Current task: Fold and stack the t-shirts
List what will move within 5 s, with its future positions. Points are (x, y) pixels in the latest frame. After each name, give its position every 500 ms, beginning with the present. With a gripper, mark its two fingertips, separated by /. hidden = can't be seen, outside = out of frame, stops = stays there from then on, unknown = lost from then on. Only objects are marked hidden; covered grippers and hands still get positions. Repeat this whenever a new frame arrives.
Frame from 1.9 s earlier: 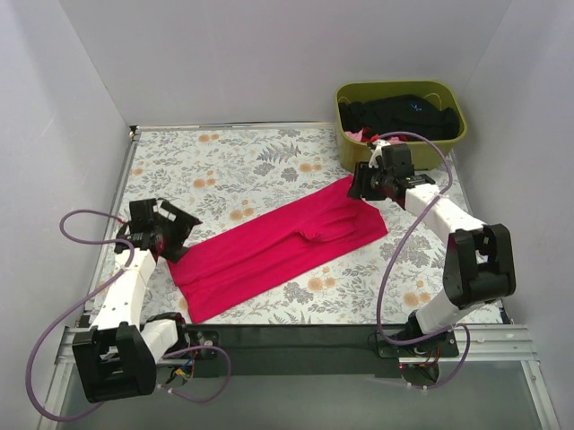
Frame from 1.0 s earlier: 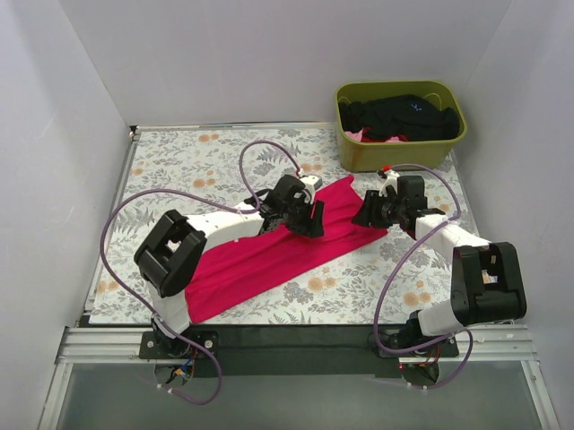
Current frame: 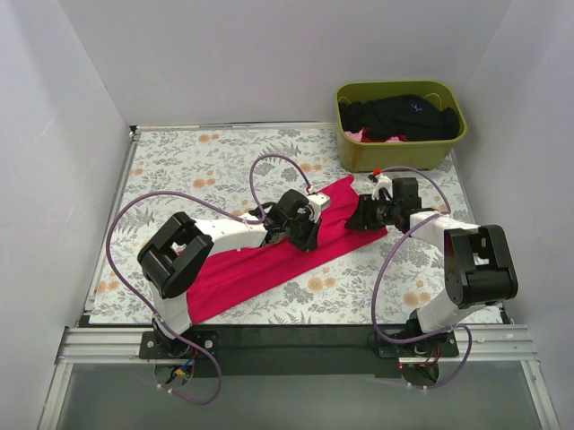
robot's left gripper: (316, 246)/(319, 248) (318, 247)/(321, 250) (318, 247)/(321, 249) (317, 247)/(320, 248) (317, 249)/(319, 251) (314, 252)/(316, 254) (313, 251)/(315, 253) (312, 233)/(314, 234) (310, 231)/(312, 232) (288, 212)/(308, 217) (238, 239)/(255, 236)
robot's right gripper: (346, 224)/(354, 224) (343, 216)/(350, 215) (340, 222)/(342, 222) (344, 219)/(345, 219) (346, 230)/(347, 230) (347, 234)/(347, 234) (346, 233)/(347, 233) (346, 222)/(346, 222) (349, 221)/(350, 221) (346, 209)/(359, 209) (333, 228)/(344, 228)

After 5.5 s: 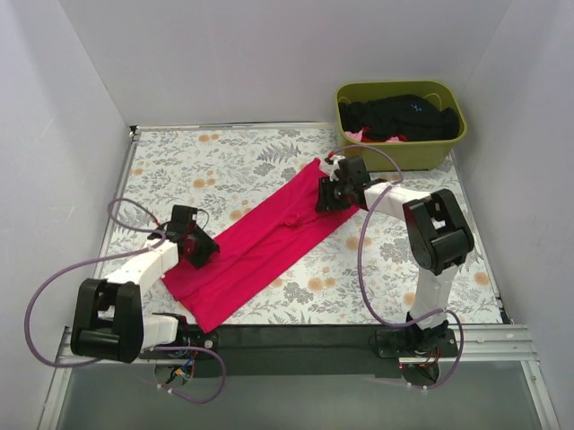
red t-shirt: (263, 245) (261, 244) (261, 247) (264, 245) (293, 235) (311, 228) (309, 227) (302, 220) (300, 216) (300, 220) (302, 226)
robot's left gripper: (210, 261)/(218, 251) (224, 283)/(233, 266) (205, 251)/(223, 233) (200, 243)/(219, 228) (200, 243)/(220, 229) (202, 242)/(222, 229) (204, 242)/(223, 229) (206, 243)/(225, 230) (209, 242)/(228, 229) (211, 241)/(230, 229) (238, 262)/(256, 251)
robot's right gripper: (317, 209)/(328, 207) (305, 182)/(316, 178) (281, 230)/(291, 224) (285, 254)/(295, 249) (336, 225)/(347, 223) (319, 198)/(331, 194) (308, 200)/(315, 198) (290, 182)/(298, 179) (276, 232)/(283, 226) (278, 292)/(285, 285) (290, 309)/(300, 298)

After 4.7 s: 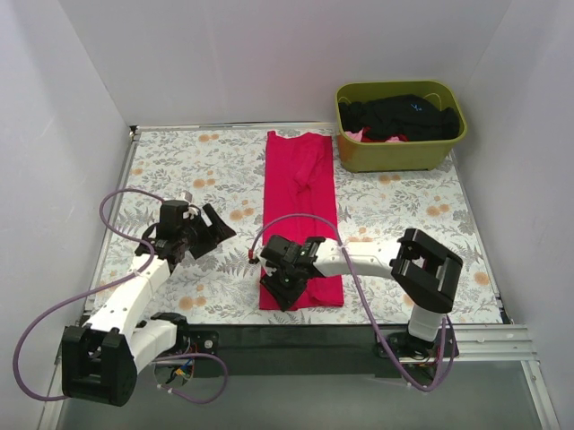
red t-shirt: (300, 223) (302, 228) (302, 228) (303, 228) (304, 229) (304, 231) (304, 236) (305, 238) (305, 238) (305, 238) (306, 245)
robot's left gripper: (217, 245)/(235, 233) (247, 282)/(266, 271) (253, 307)/(274, 300) (261, 311)/(277, 306) (267, 311)/(272, 310) (265, 315)/(268, 314) (263, 322)/(267, 321) (257, 324)/(270, 320) (258, 325)/(274, 320) (267, 325)/(271, 324) (266, 331)/(269, 330)
robot's right gripper: (282, 310)/(288, 302) (313, 284)/(327, 277) (344, 298)/(358, 296) (340, 304)/(350, 302) (344, 309)/(346, 309) (349, 315)/(350, 315) (350, 321)/(351, 321) (350, 322)/(355, 321) (348, 320)/(358, 318) (347, 319)/(350, 319) (350, 327)/(351, 327)

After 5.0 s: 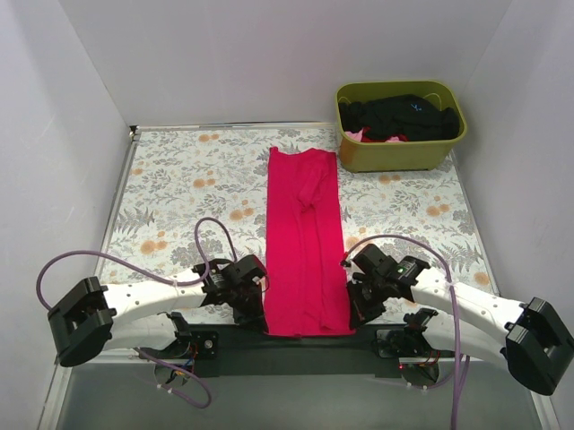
red t-shirt: (306, 245) (306, 223) (306, 211) (306, 207) (306, 206) (306, 207) (306, 208) (306, 208) (306, 209) (301, 216) (299, 221)
robot's left gripper: (266, 331)/(269, 330) (275, 283)/(279, 282) (271, 223)/(274, 222) (267, 216)/(270, 215) (271, 209)/(274, 208) (264, 217)/(276, 213) (280, 222)/(294, 218) (285, 245)/(294, 243) (285, 247)/(294, 244) (272, 265)/(283, 262) (267, 273)/(278, 270)
robot's right gripper: (350, 327)/(351, 327) (348, 275)/(349, 274) (346, 218)/(347, 218) (340, 208)/(341, 208) (343, 205)/(343, 205) (339, 208)/(343, 207) (322, 215)/(327, 213) (317, 223)/(321, 221) (311, 189)/(316, 188) (285, 232)/(289, 230) (271, 239)/(275, 238)

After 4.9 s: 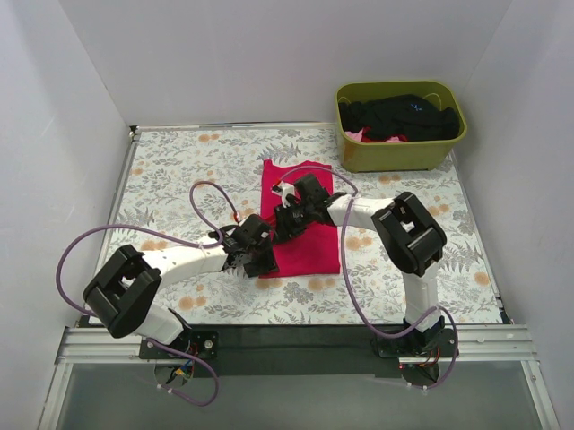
robot's left gripper: (267, 273)/(278, 269) (273, 275)/(279, 273) (269, 269)/(278, 266) (278, 230)/(282, 229) (273, 207)/(277, 205) (279, 241)/(284, 239) (274, 270)/(277, 269) (270, 273)/(274, 270) (255, 269)/(272, 261) (259, 277)/(271, 273) (264, 278)/(272, 275)
robot's right gripper: (272, 242)/(276, 240) (276, 206)/(280, 205) (296, 198)/(300, 196) (316, 209)/(320, 208) (318, 219)/(322, 218) (314, 250)/(315, 250) (321, 271)/(321, 271) (337, 267)/(337, 267) (348, 256)/(357, 255) (348, 266)/(363, 264) (341, 269)/(357, 266)

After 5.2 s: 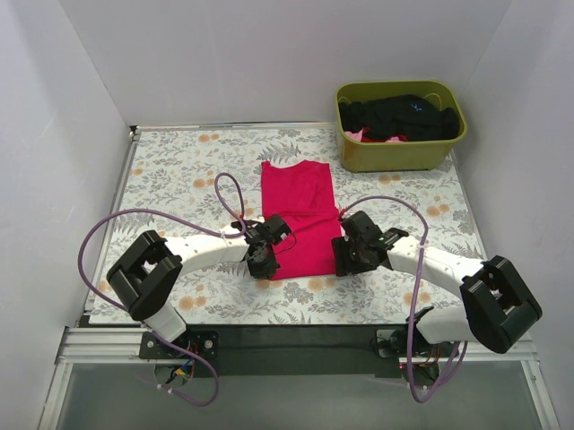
red t-shirt: (300, 221) (300, 221) (300, 221) (300, 227) (299, 258) (298, 278) (293, 258) (294, 254) (291, 252) stops
robot's left gripper: (267, 277)/(270, 276) (267, 277)/(271, 276) (268, 277)/(271, 276) (268, 277)/(271, 277) (274, 316)/(277, 315) (269, 325)/(273, 325) (258, 275)/(261, 273) (251, 249)/(254, 247) (243, 249)/(245, 247) (237, 249)/(245, 244) (238, 231)/(259, 220)
robot's right gripper: (338, 273)/(354, 270) (338, 267)/(350, 265) (334, 267)/(345, 265) (336, 267)/(337, 267) (348, 309)/(349, 309) (350, 303)/(351, 303) (338, 248)/(339, 248) (327, 223)/(328, 222) (311, 215)/(312, 215) (303, 210)/(311, 206) (295, 214)/(304, 210)

